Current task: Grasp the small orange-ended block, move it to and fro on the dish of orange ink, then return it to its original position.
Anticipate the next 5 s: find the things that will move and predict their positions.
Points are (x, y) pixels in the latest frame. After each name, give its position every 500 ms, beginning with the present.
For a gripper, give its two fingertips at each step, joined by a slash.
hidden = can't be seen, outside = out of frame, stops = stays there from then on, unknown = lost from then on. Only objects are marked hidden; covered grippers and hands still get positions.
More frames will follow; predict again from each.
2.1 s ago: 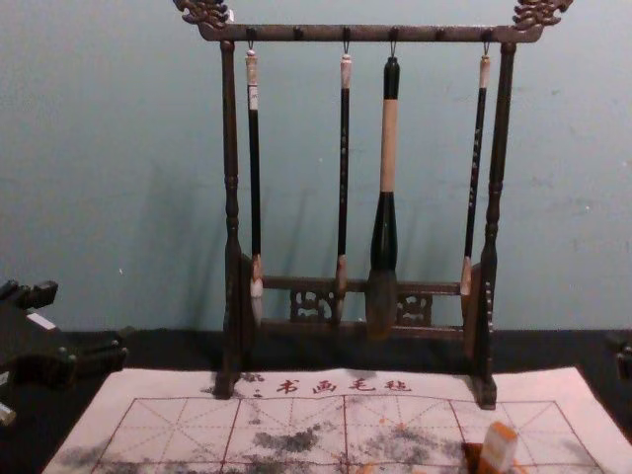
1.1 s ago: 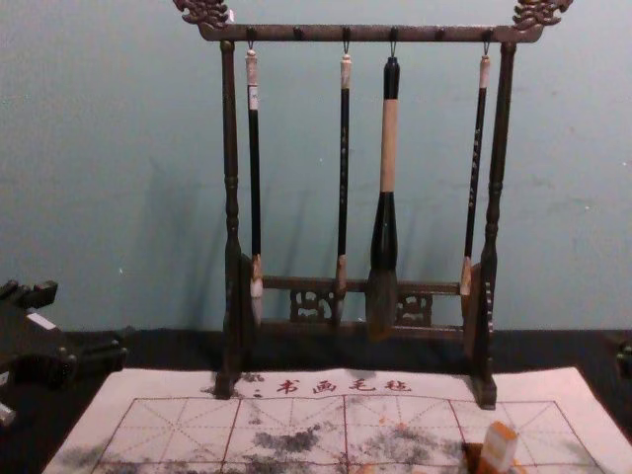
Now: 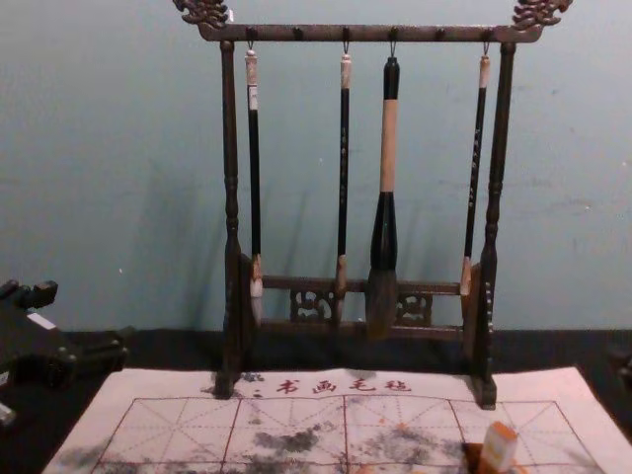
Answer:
small orange-ended block: (494, 459) (494, 459) (494, 459) (494, 459) (494, 459) (494, 459) (494, 459) (496, 461) (501, 430) (453, 404) (395, 398)
robot's right gripper: (616, 354)/outside (602, 458)/outside outside/(575, 439) (455, 456)/(524, 415) (446, 456)/(515, 418) (446, 454)/(511, 419) (462, 445)/(496, 426) (479, 439)/(488, 434) (482, 407)/(491, 403) (454, 335)/(462, 328) (364, 377)/(371, 369)

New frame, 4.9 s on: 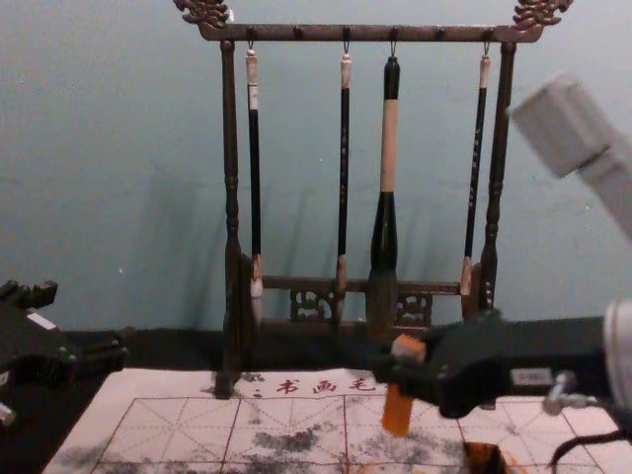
small orange-ended block: (403, 386) (362, 443) (357, 449) (368, 449) (378, 459) (363, 469) (331, 468) (345, 458) (382, 457) (354, 465) (333, 468)
robot's right gripper: (379, 362)/(385, 355) (338, 426)/(344, 418) (333, 431)/(339, 425) (338, 427)/(345, 420) (358, 445)/(365, 437) (336, 467)/(343, 459) (303, 459)/(311, 451) (322, 435)/(329, 428) (359, 447)/(366, 439) (333, 470)/(339, 462) (302, 461)/(310, 453)

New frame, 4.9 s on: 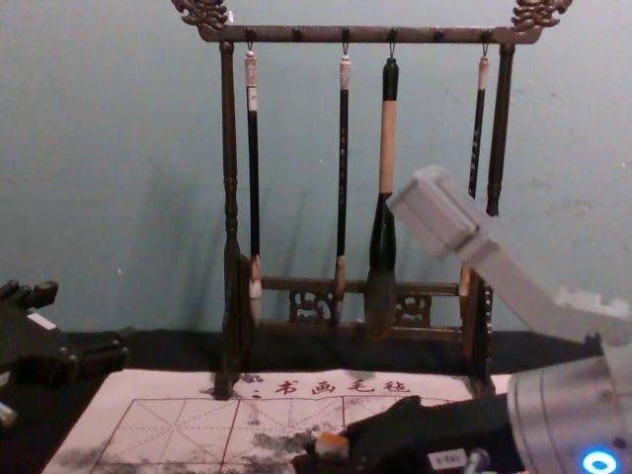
small orange-ended block: (331, 471) (340, 455) (378, 453) (373, 471) (336, 472) (325, 461) (341, 454) (355, 446) (375, 413) (445, 378) (507, 408)
robot's right gripper: (305, 465)/(311, 457) (319, 442)/(326, 434) (355, 442)/(362, 434) (346, 463)/(352, 455) (308, 468)/(315, 459) (301, 448)/(308, 441) (327, 433)/(334, 426) (331, 428)/(338, 422) (347, 386)/(354, 380) (438, 347)/(445, 344) (485, 379)/(492, 375)

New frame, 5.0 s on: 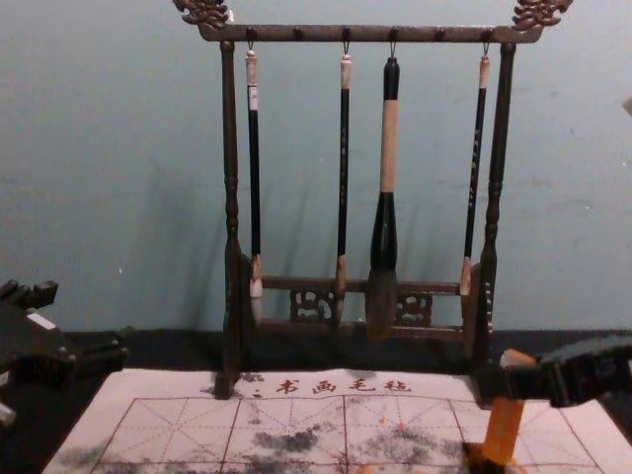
small orange-ended block: (507, 408) (495, 413) (490, 419) (484, 439) (481, 452) (479, 453) (480, 456) (491, 459) stops
robot's right gripper: (485, 379)/(492, 375) (475, 386)/(482, 382) (470, 389)/(477, 385) (461, 417)/(468, 412) (457, 433)/(464, 427) (458, 432)/(465, 426) (448, 439)/(469, 420) (433, 452)/(481, 409) (430, 393)/(487, 349) (533, 327)/(613, 296) (550, 385)/(630, 353)

